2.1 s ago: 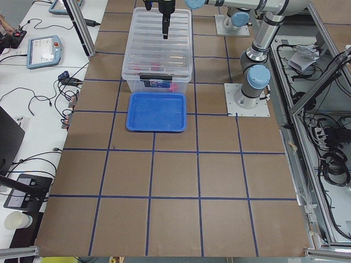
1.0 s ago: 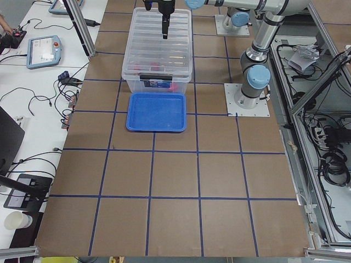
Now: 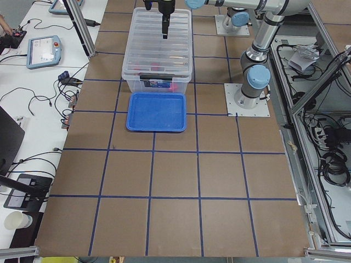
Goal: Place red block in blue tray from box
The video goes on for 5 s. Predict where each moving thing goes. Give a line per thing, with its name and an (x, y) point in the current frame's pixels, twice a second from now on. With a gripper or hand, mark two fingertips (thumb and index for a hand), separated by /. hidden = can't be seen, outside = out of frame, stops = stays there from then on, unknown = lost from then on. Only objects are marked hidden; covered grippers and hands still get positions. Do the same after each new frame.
clear plastic box lid: (159, 42) (159, 41) (159, 36) (160, 31) (160, 26) (160, 23) (161, 20) (161, 18) stops
robot's left gripper: (165, 39)/(166, 29) (165, 39)/(166, 28) (165, 39)/(166, 29) (165, 40)/(166, 29) (165, 40)/(167, 29) (165, 42)/(166, 31) (161, 52)/(163, 41) (157, 58)/(158, 48) (155, 63)/(157, 53) (157, 68)/(159, 58) (157, 74)/(158, 64)
robot's right gripper: (161, 7)/(164, 0) (160, 12)/(162, 5) (159, 12)/(160, 4) (158, 9)/(159, 1) (157, 4)/outside (158, 1)/outside outside outside outside outside outside

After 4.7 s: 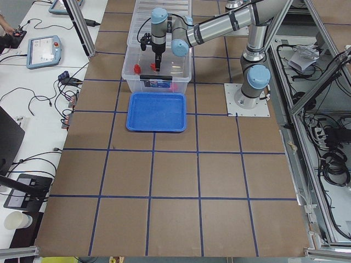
red block: hidden hidden hidden hidden hidden hidden (159, 58) (157, 62) (154, 77) (151, 91) (151, 99)
operator's hand: (16, 31)/(15, 34) (16, 31)/(14, 34) (16, 31)/(14, 34) (15, 31)/(13, 34) (15, 31)/(13, 34) (14, 31)/(12, 34) (17, 28)/(15, 31) (20, 25)/(20, 28) (21, 25)/(20, 28) (21, 24)/(20, 27) (18, 26)/(17, 30)
robot's left gripper: (158, 71)/(159, 61) (155, 76)/(156, 66) (149, 81)/(151, 72) (150, 85)/(152, 76) (153, 84)/(153, 80) (155, 76)/(155, 72) (157, 60)/(157, 56) (155, 68)/(155, 64) (150, 85)/(152, 80) (147, 97)/(149, 93) (149, 104)/(150, 99)

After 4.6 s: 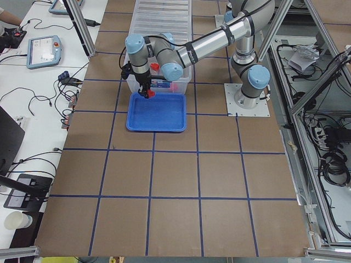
clear plastic box lid: (161, 15) (161, 15) (161, 15) (161, 15) (161, 15) (161, 15) (161, 18) (161, 20) (160, 25) (159, 34) (159, 37)
red block: (150, 93) (151, 100) (152, 107) (153, 114) (152, 115) stops
operator's hand: (21, 24)/(20, 27) (18, 27)/(16, 30) (15, 29)/(12, 32) (11, 32)/(8, 35) stops
robot's left gripper: (147, 98)/(149, 93) (149, 105)/(151, 101) (151, 113)/(153, 109) (148, 112)/(152, 100) (150, 90)/(153, 78) (155, 65)/(157, 54) (160, 49)/(162, 39) (162, 46)/(163, 36) stops
robot's right gripper: outside outside outside outside outside outside outside outside (162, 0)/outside (161, 6)/outside (161, 7)/outside

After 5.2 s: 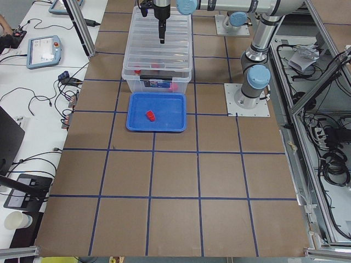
robot's right gripper: (160, 7)/outside outside outside outside outside outside outside stops

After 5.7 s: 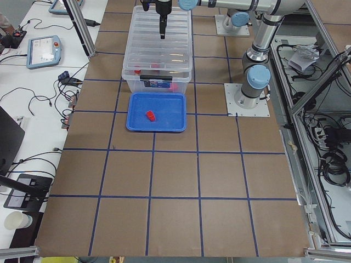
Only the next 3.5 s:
robot's left gripper: (163, 40)/(164, 29) (163, 40)/(164, 30) (163, 39)/(164, 29) (163, 38)/(165, 27) (163, 38)/(165, 28) (165, 37)/(166, 27) (167, 36)/(169, 26) (168, 34)/(169, 24)

